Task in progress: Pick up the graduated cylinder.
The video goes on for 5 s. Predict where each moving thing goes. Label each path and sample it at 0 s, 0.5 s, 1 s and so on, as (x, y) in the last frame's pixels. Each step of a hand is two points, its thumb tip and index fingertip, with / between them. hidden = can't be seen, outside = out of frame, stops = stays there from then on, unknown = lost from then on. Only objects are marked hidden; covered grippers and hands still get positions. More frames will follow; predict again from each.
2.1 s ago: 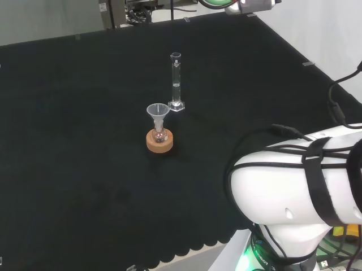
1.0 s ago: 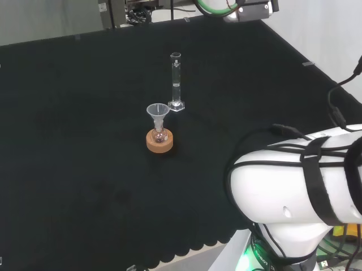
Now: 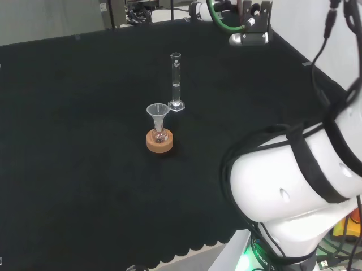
five-fingered robot hand: (191, 10)/(199, 0) (189, 27)/(198, 12) (193, 27)/(202, 13) (198, 11)/(204, 3) (196, 40)/(201, 18) (193, 58)/(197, 37) (191, 66)/(195, 44) (179, 75)/(181, 53) (174, 81)/(175, 58) (171, 83)/(171, 59) (170, 84)/(169, 61)

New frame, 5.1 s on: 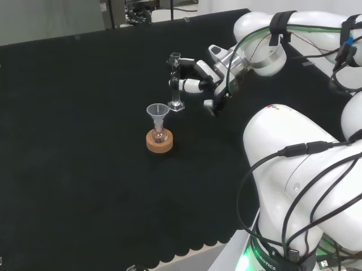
glass graduated cylinder: (176, 82) (176, 82) (176, 82) (176, 82) (175, 81) (175, 82) (175, 82) (175, 81) (177, 81) (180, 78) (183, 70)
five-fingered robot hand: (170, 84)/(169, 62) (169, 86)/(168, 65) (169, 87)/(168, 67) (170, 87)/(168, 67) (170, 87)/(169, 67) (169, 87)/(168, 68) (169, 86)/(168, 68) (170, 86)/(168, 69) (171, 85)/(171, 71) (174, 82)/(174, 70) (177, 74)/(176, 61)

